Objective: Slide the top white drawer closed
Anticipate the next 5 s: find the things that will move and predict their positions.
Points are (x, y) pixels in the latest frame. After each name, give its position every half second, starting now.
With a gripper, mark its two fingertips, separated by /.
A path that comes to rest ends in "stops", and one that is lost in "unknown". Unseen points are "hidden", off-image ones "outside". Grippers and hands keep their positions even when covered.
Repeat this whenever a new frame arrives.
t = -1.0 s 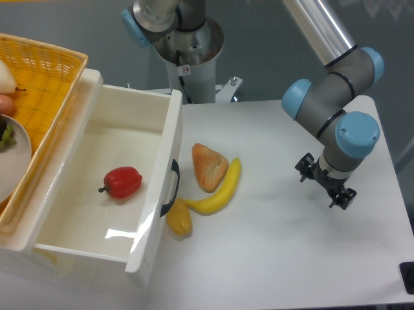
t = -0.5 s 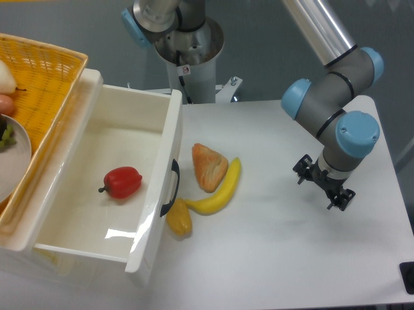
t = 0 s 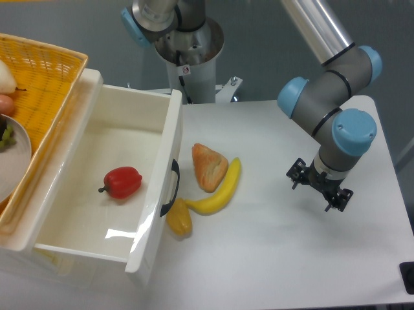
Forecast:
white drawer with black handle: (109, 180) (109, 180) (109, 180) (109, 180) (109, 180) (109, 180) (104, 179) (98, 179) (92, 179) (82, 178) (71, 177)
red bell pepper: (122, 182) (122, 182) (122, 182) (122, 182) (122, 182) (122, 182) (118, 182) (113, 182) (108, 182) (99, 180) (88, 179)
gripper: (326, 206)/(295, 187) (326, 198)/(292, 183) (280, 183)/(256, 177) (233, 181)/(225, 178) (218, 182)/(214, 180) (196, 186)/(192, 184) (182, 188)/(178, 186) (176, 188)/(172, 186) (168, 188)/(164, 186) (157, 186)/(153, 183) (145, 183)/(141, 181)

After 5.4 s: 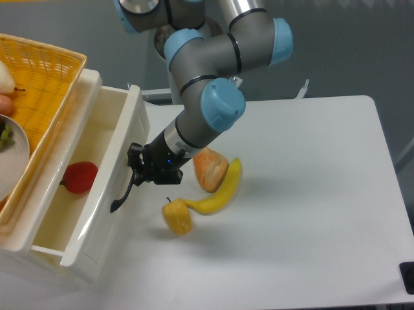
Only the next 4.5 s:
white drawer with black handle: (62, 176) (54, 175) (45, 174) (37, 173) (31, 172) (28, 171) stops
red bell pepper: (80, 178) (72, 176) (63, 175) (57, 174) hidden hidden hidden hidden hidden hidden
gripper: (139, 183)/(135, 181) (131, 182)/(127, 180) (122, 180)/(117, 177) (115, 178)/(111, 176) (107, 177)/(103, 174) (108, 177)/(101, 173) (156, 185)/(128, 171) (230, 187)/(191, 175) (294, 174)/(256, 159) (339, 177)/(308, 157)

